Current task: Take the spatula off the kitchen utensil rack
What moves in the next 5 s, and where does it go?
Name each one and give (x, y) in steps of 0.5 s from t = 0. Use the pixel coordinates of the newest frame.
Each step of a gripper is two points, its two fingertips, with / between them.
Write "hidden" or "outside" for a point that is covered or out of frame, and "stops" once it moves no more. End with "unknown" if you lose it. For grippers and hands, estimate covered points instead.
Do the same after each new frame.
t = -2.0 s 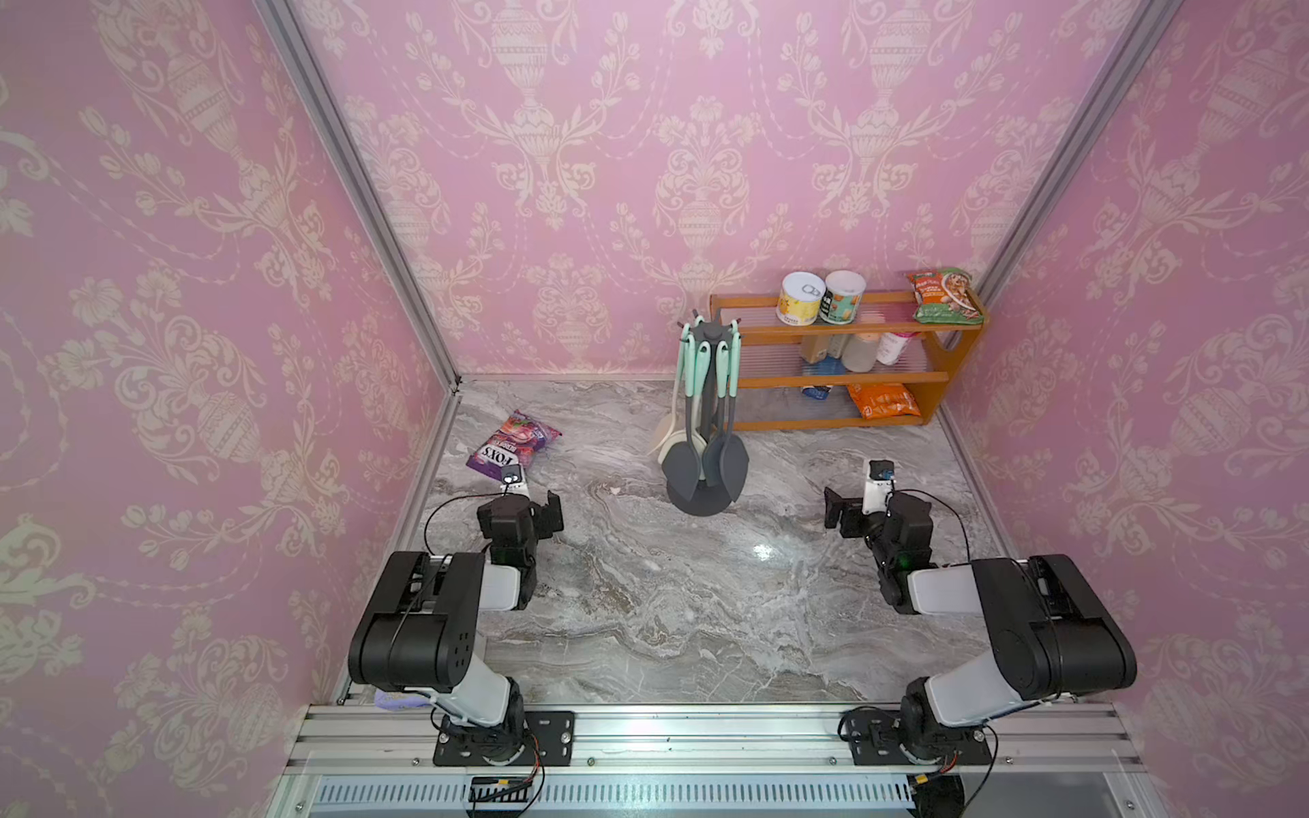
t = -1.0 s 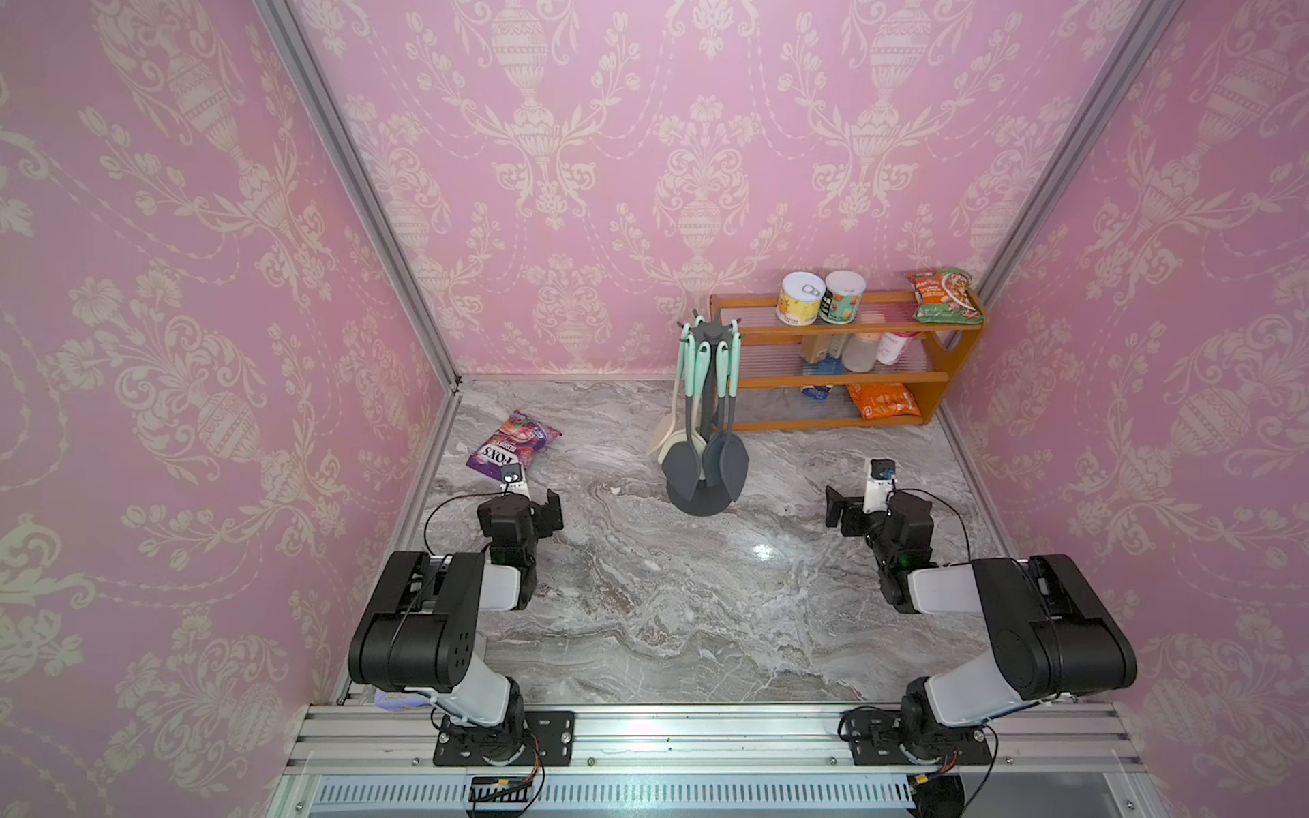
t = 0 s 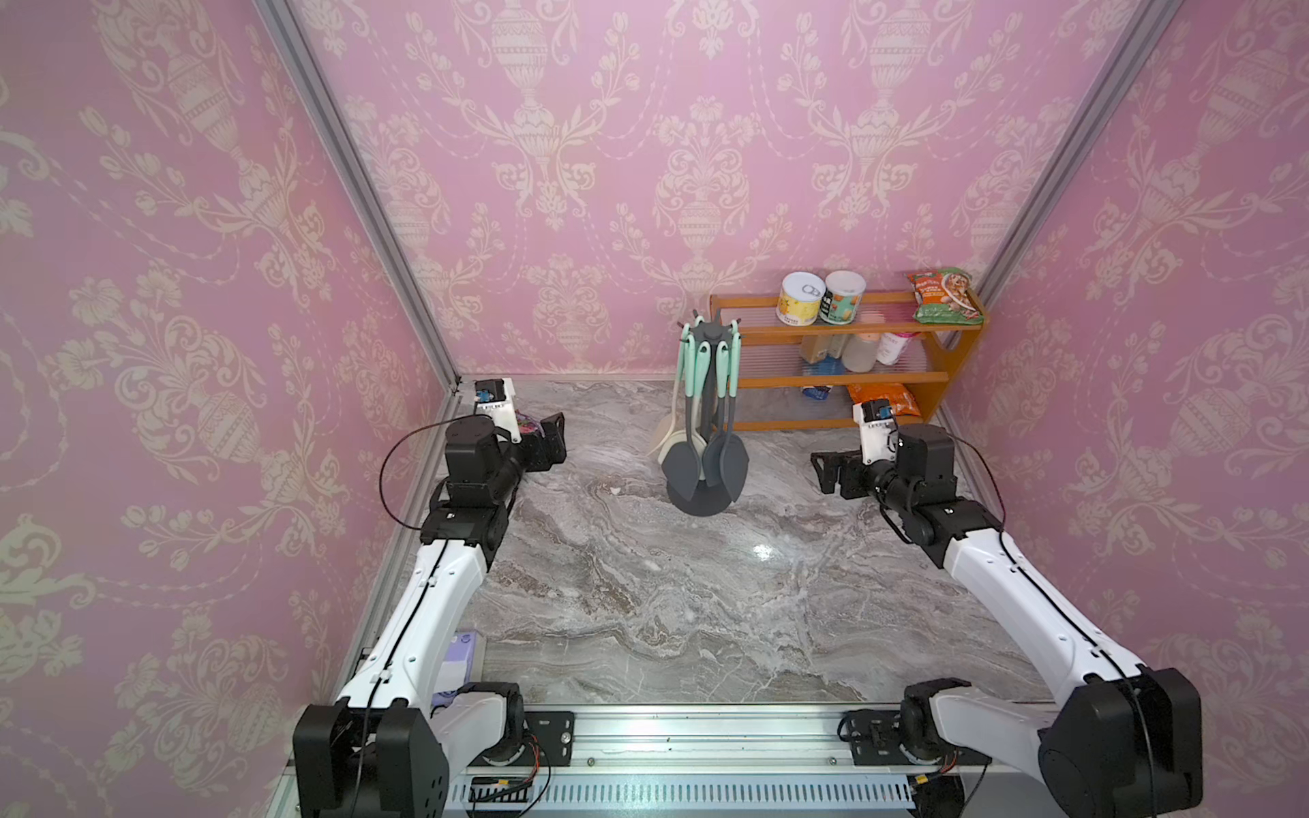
robot's left gripper: (515, 422)/(562, 418) (565, 415)/(600, 415) (631, 420)/(657, 425) (646, 403)/(675, 410) (668, 399)/(698, 407) stops
robot's right gripper: (812, 456)/(859, 449) (769, 455)/(806, 440) (734, 431)/(766, 413) (725, 418)/(755, 399) (725, 414)/(754, 396) (724, 417)/(745, 404) (731, 414)/(740, 408) (743, 405)/(744, 404) (731, 430)/(754, 414) (724, 415)/(739, 403) (728, 406)/(729, 405)

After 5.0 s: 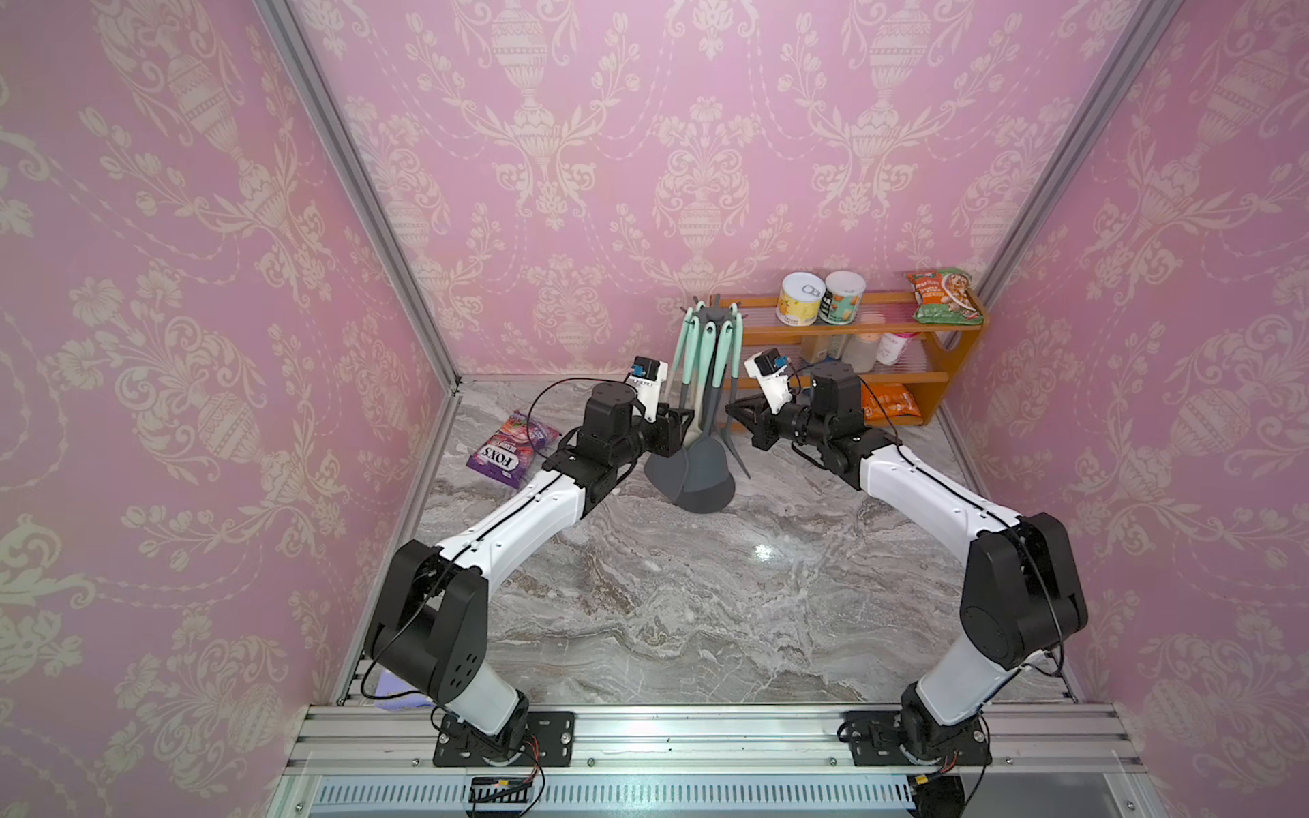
grey spatula with mint handle: (736, 395) (745, 400) (760, 401) (778, 401) (796, 392) (828, 389) (853, 412) (857, 445) (850, 471) (845, 493) (838, 509)
robot's right gripper: (728, 406)/(729, 405) (735, 410)/(737, 408) (751, 413)/(754, 411) (771, 411)/(774, 409) (789, 401)/(792, 399) (818, 394)/(822, 392) (849, 416)/(853, 415) (852, 455)/(856, 454) (846, 472)/(850, 471) (843, 491)/(847, 490) (837, 509)/(840, 509)

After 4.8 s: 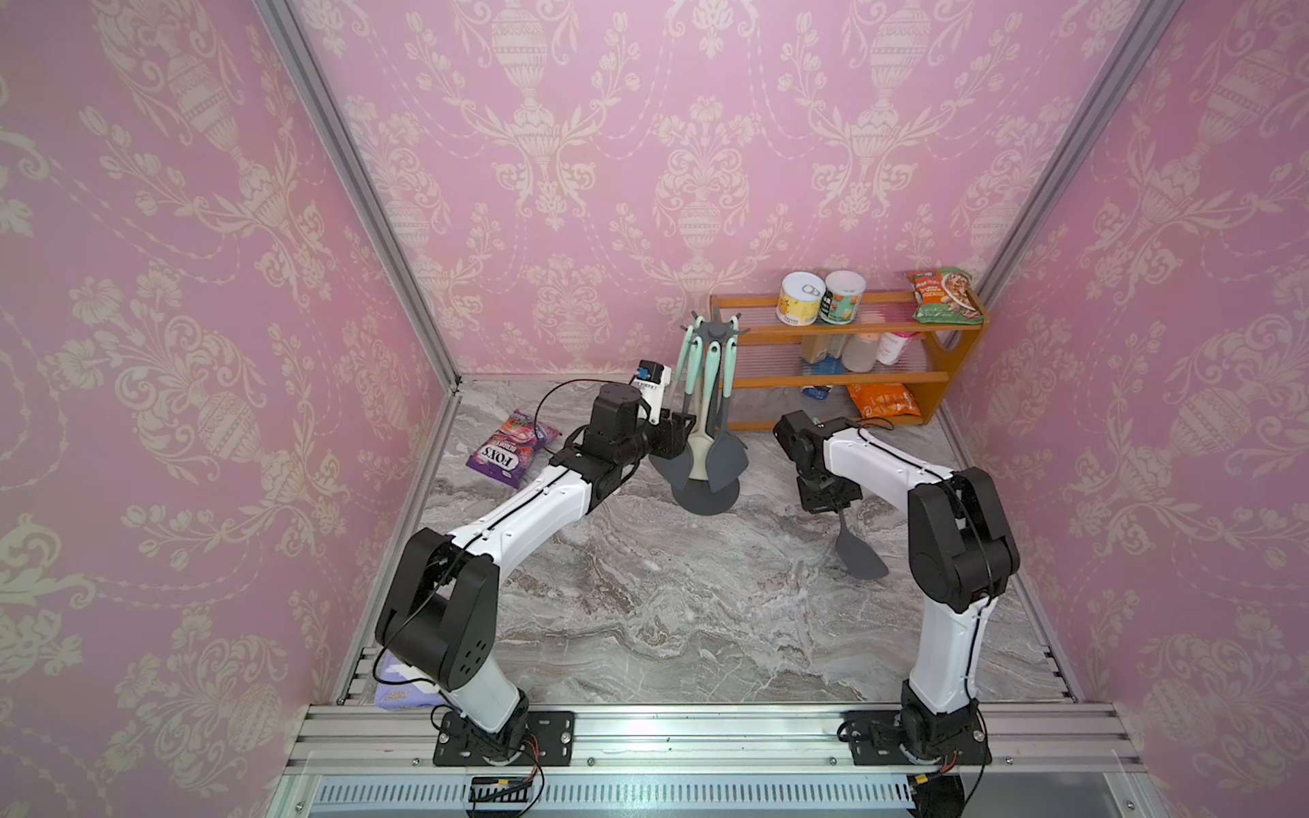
robot's left gripper: (670, 413)/(694, 420) (669, 413)/(694, 420) (669, 412)/(694, 419) (668, 412)/(693, 418) (671, 414)/(690, 419) (672, 416)/(690, 421) (676, 415)/(689, 419) (687, 415)/(689, 416) (689, 416)/(690, 416) (689, 413)/(692, 414) (674, 441)/(690, 449)
robot's right gripper: (838, 504)/(841, 503) (835, 512)/(839, 511) (828, 516)/(840, 513) (812, 482)/(837, 480) (758, 440)/(780, 436) (734, 417)/(753, 409) (723, 405)/(742, 395) (718, 403)/(735, 394) (721, 400)/(725, 397) (726, 404)/(730, 401) (730, 406)/(734, 403)

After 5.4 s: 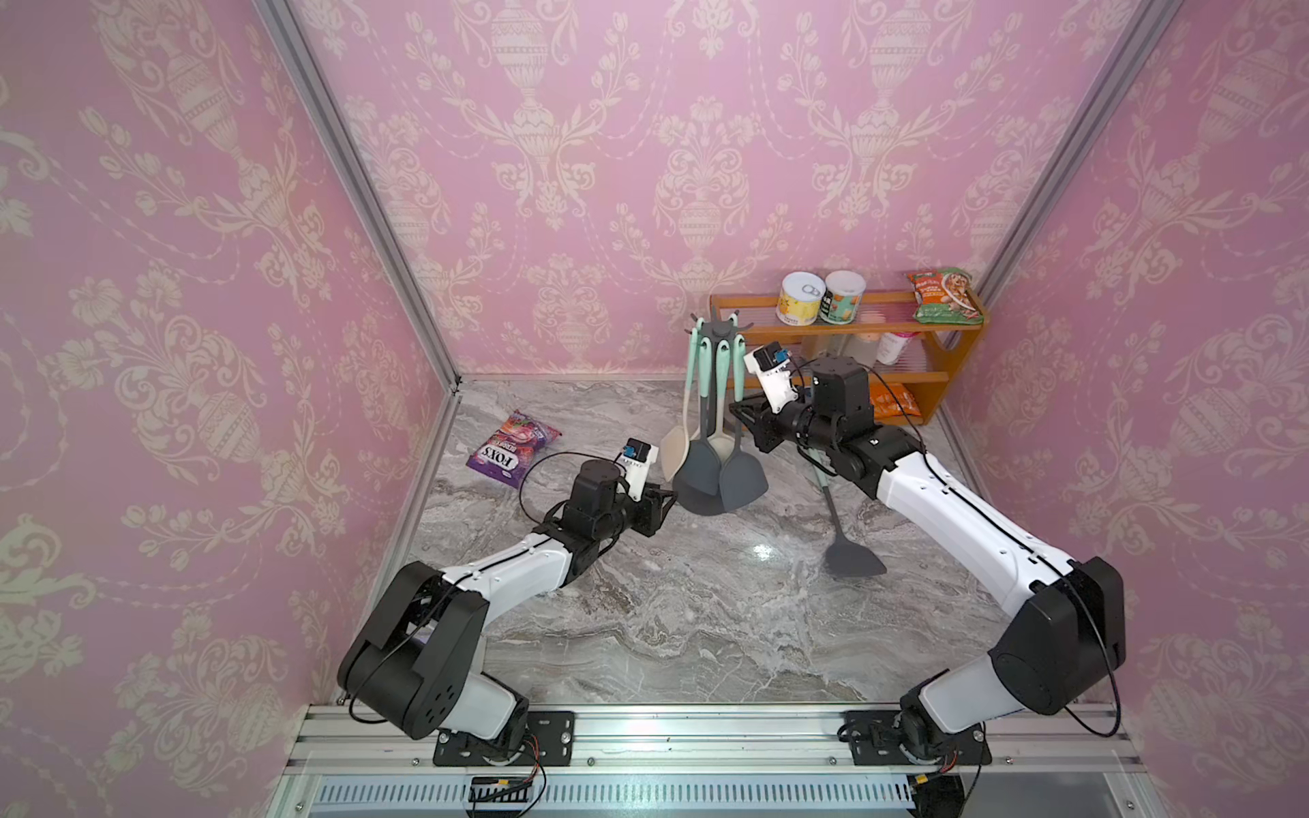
wide grey turner with mint handle: (740, 423) (750, 427) (759, 430) (767, 432) (783, 435) (807, 435) (826, 427) (824, 419) (813, 413) (854, 407) (895, 437)
robot's left gripper: (660, 489)/(677, 496) (694, 437)/(715, 448) (701, 405)/(723, 417) (714, 402)/(723, 408) (715, 402)/(723, 407) (715, 399)/(722, 403) (705, 393)/(712, 396) stops
robot's right gripper: (731, 406)/(736, 403) (740, 408)/(744, 405) (744, 411)/(749, 407) (748, 409)/(752, 406) (761, 409)/(766, 406) (773, 407)/(778, 403) (786, 390)/(791, 386) (788, 389)/(794, 385) (784, 385)/(789, 382) (829, 375)/(834, 374) (871, 412)/(877, 411)

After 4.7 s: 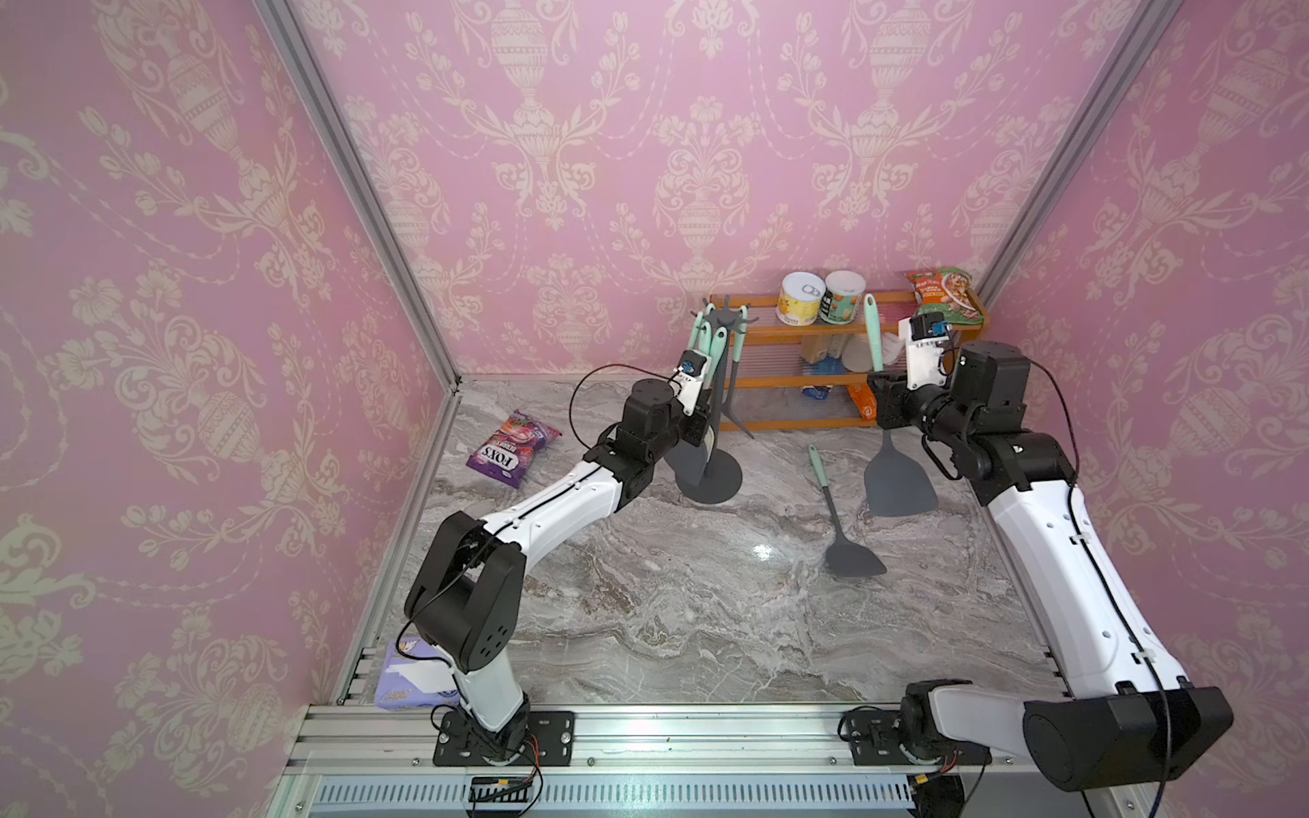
wide grey turner with mint handle: (888, 409) (902, 462) (892, 485) (892, 484) (894, 493) (892, 493) (890, 498) (888, 504) stops
robot's right gripper: (868, 377)/(875, 376) (878, 434)/(884, 433) (871, 461)/(876, 460) (872, 462)/(877, 462) (874, 472)/(879, 472) (875, 475)/(880, 475) (873, 484)/(878, 484) (871, 485)/(881, 486) (881, 455)/(900, 455) (796, 434)/(817, 427) (765, 375)/(779, 363)

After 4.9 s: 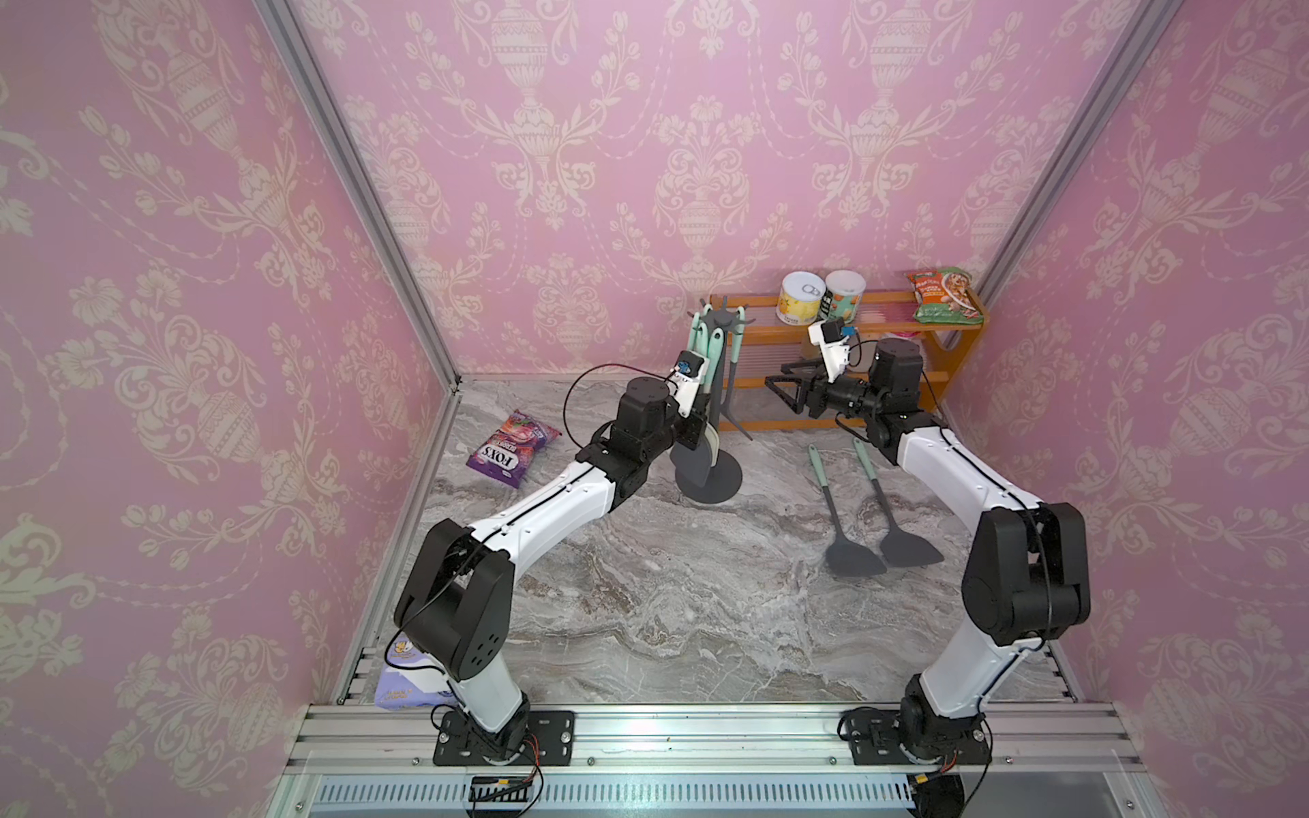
narrow grey spatula with mint handle: (736, 376) (736, 376) (736, 376) (737, 373) (743, 369) (755, 365) (793, 380) (818, 428) (811, 459) (794, 472) (788, 481)
robot's right gripper: (767, 379)/(782, 368) (752, 369)/(763, 355) (730, 362)/(739, 346) (724, 366)/(730, 356) (731, 368)/(735, 363) (742, 360)/(745, 357) (785, 373)/(789, 370) (832, 411)/(839, 410) (808, 451)/(813, 451) (789, 448)/(794, 447) (782, 459)/(787, 458)

